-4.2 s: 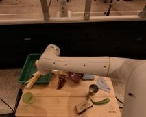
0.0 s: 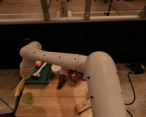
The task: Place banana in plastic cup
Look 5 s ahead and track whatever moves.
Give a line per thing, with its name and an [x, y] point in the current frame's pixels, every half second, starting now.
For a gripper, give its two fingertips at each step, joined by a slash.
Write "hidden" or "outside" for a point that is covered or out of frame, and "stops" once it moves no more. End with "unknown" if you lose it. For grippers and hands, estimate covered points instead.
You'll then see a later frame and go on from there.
yellow peeled banana: [20, 87] [19, 88] [19, 89] [19, 89] [19, 89] [19, 89] [20, 89] [20, 90] [22, 94] [23, 95] [24, 96]
robot's right gripper: [24, 80]/[23, 79] [23, 81]/[21, 81] [23, 82]/[21, 81] [23, 82]/[21, 82] [23, 82]/[21, 82] [23, 82]/[21, 82] [25, 83]/[20, 81] [25, 83]/[21, 82] [26, 87]/[25, 87] [28, 89]/[26, 88] [33, 92]/[21, 87]

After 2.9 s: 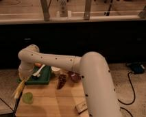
yellow peeled banana: [20, 89] [20, 89] [21, 93] [23, 95] [24, 96] [25, 97] [26, 99] stops
robot's right gripper: [24, 83]/[20, 82] [26, 83]/[20, 81] [25, 86]/[24, 86] [27, 89]/[26, 88] [32, 91]/[22, 88] [36, 92]/[19, 86] stops

